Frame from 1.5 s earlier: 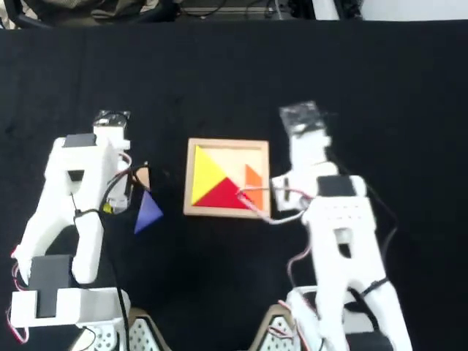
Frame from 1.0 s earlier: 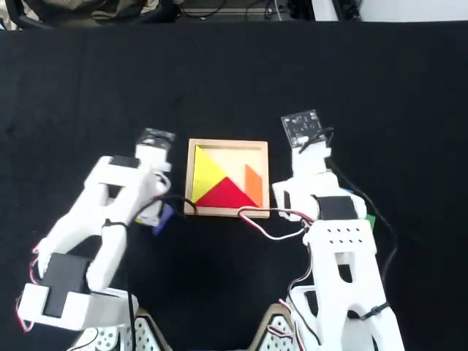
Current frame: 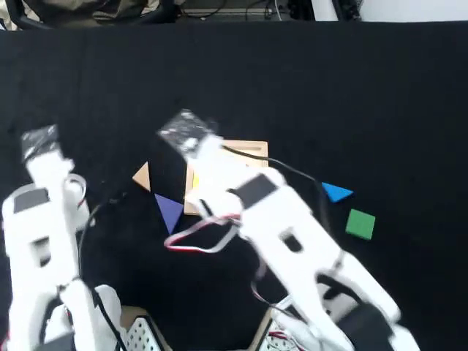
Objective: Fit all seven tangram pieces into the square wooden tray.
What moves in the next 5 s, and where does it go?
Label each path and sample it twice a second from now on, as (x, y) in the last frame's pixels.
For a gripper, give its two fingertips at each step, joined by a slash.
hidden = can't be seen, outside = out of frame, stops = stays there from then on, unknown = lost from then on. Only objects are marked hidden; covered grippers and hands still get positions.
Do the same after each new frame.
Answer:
purple triangle: (169, 211) (169, 211) (169, 211) (169, 211) (166, 213) (164, 216) (161, 218) (158, 219) hidden (155, 224) (165, 212)
left gripper: (66, 228)/(79, 223) (65, 235)/(78, 229) (65, 242)/(76, 235) (64, 249)/(75, 241) stops
right gripper: (214, 201)/(226, 190) (195, 205)/(209, 193) (177, 208)/(193, 196) (159, 212)/(176, 200) (156, 215)/(174, 202) (153, 218)/(171, 205) (150, 220)/(168, 207) (147, 221)/(165, 209) (147, 224)/(164, 211) (146, 227)/(162, 213) (155, 215)/(172, 201)

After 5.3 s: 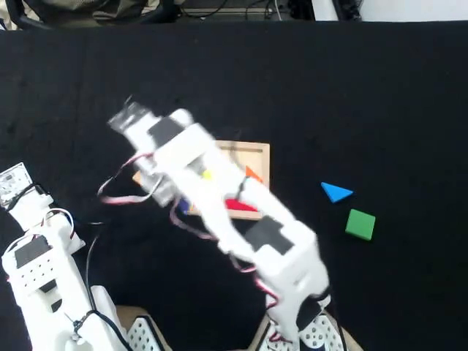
purple triangle: (181, 193) (241, 167) (254, 167) (261, 161) hidden hidden (264, 157) (260, 157) (253, 157) stops
right gripper: (171, 195)/(187, 182) (232, 169)/(249, 158) (246, 169)/(263, 158) (252, 164)/(270, 153) (252, 161)/(270, 150) (255, 158)/(275, 147) (273, 152)/(290, 143) (276, 153)/(291, 145) (269, 157)/(282, 150) (267, 154)/(280, 147) (265, 148)/(278, 142)

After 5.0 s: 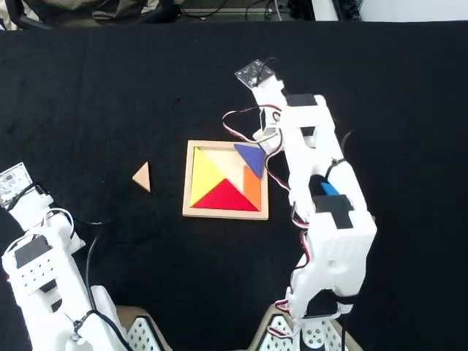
left gripper: (64, 249)/(75, 241) (64, 249)/(75, 241) (64, 249)/(75, 241) (76, 231)/(103, 213) (92, 210)/(120, 192) (108, 189)/(137, 171) (118, 177)/(148, 159) (122, 181)/(151, 161) (124, 182)/(152, 160) (128, 180)/(154, 159) (131, 180)/(156, 158)
right gripper: (265, 148)/(278, 142) (260, 150)/(273, 143) (312, 162)/(325, 157) (311, 205)/(324, 203) (310, 208)/(323, 205) (309, 211)/(322, 208) stops

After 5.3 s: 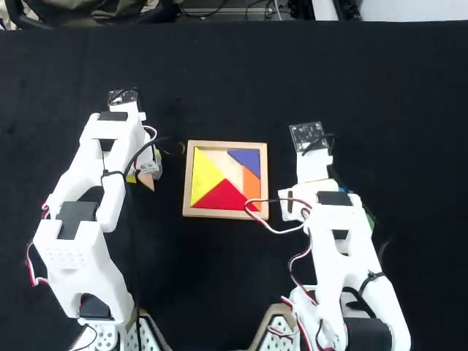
small tan triangle: (147, 177) (151, 176) (179, 172) (227, 176) (236, 178) stops
left gripper: (132, 179)/(156, 157) (137, 177)/(161, 156) (166, 171)/(190, 154) (214, 175)/(237, 159) (224, 178)/(246, 162) (222, 177)/(246, 159) (219, 173)/(244, 153) (226, 180)/(254, 159) (224, 173)/(264, 151) (180, 187)/(220, 167) (136, 200)/(175, 183)
right gripper: (309, 212)/(322, 209) (310, 212)/(323, 209) (315, 212)/(329, 209) (324, 211)/(338, 210) (326, 211)/(339, 211) (326, 211)/(339, 211) (326, 211)/(339, 211) (326, 211)/(339, 211) (326, 211)/(339, 211) (337, 215)/(354, 216) (347, 219)/(368, 222)

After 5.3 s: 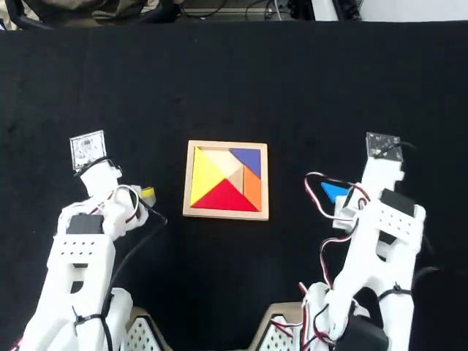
green square: hidden hidden (361, 224) (360, 223) (357, 219) (356, 220) (355, 222) (353, 213) hidden (231, 161) (228, 160)
right gripper: (353, 221)/(377, 225) (348, 226)/(376, 232) (346, 222)/(378, 229) (345, 220)/(375, 226) (344, 216)/(371, 221) (343, 217)/(370, 221) (342, 220)/(369, 223) (339, 211)/(367, 214) (273, 181)/(299, 172) (228, 169)/(250, 155) (217, 167)/(238, 152)

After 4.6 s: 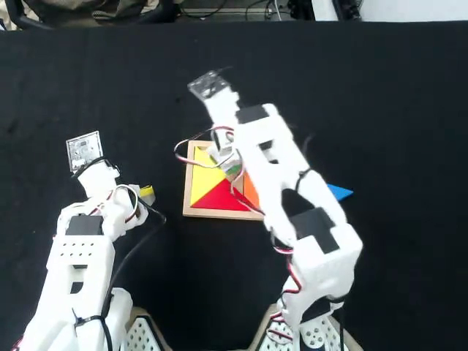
right gripper: (221, 167)/(242, 153) (216, 167)/(237, 151) (216, 168)/(237, 152) (217, 170)/(238, 154) (216, 175)/(237, 158) (215, 178)/(237, 160) (218, 177)/(239, 159) (224, 173)/(240, 159) (230, 168)/(242, 159) (229, 163)/(241, 154) (216, 160)/(228, 151)

